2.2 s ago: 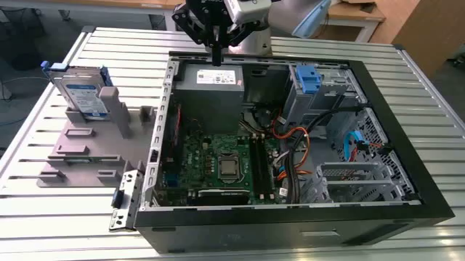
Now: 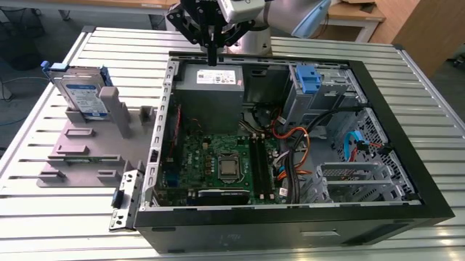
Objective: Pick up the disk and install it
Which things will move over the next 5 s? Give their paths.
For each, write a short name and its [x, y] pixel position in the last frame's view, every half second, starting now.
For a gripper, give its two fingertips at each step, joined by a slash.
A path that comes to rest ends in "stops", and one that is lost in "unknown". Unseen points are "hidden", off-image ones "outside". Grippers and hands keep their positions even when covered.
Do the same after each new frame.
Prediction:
black robot gripper: [210, 65]/[214, 65] [209, 65]/[214, 65] [209, 65]/[213, 65] [209, 65]/[213, 65] [208, 65]/[212, 65] [204, 65]/[208, 65] [198, 65]/[202, 65] [192, 65]/[196, 65] [185, 65]/[189, 65] [177, 65]/[182, 65] [175, 65]/[179, 65]

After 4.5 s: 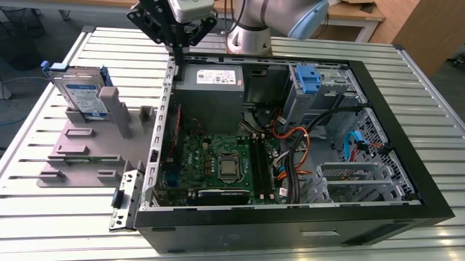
black robot gripper: [177, 65]/[182, 65] [175, 65]/[179, 65] [171, 65]/[176, 65] [168, 65]/[173, 65] [164, 65]/[169, 65] [161, 65]/[167, 65] [159, 65]/[164, 65] [156, 65]/[161, 65] [154, 65]/[159, 65] [147, 65]/[152, 65] [137, 65]/[142, 65]

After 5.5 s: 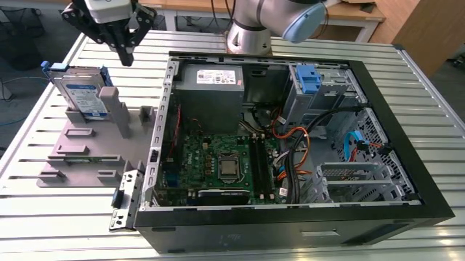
black robot gripper: [125, 65]/[130, 65] [113, 65]/[118, 65] [102, 65]/[108, 65] [94, 65]/[99, 65] [85, 63]/[90, 63] [77, 62]/[82, 62] [74, 59]/[79, 59] [72, 57]/[77, 57] [70, 58]/[75, 58] stops

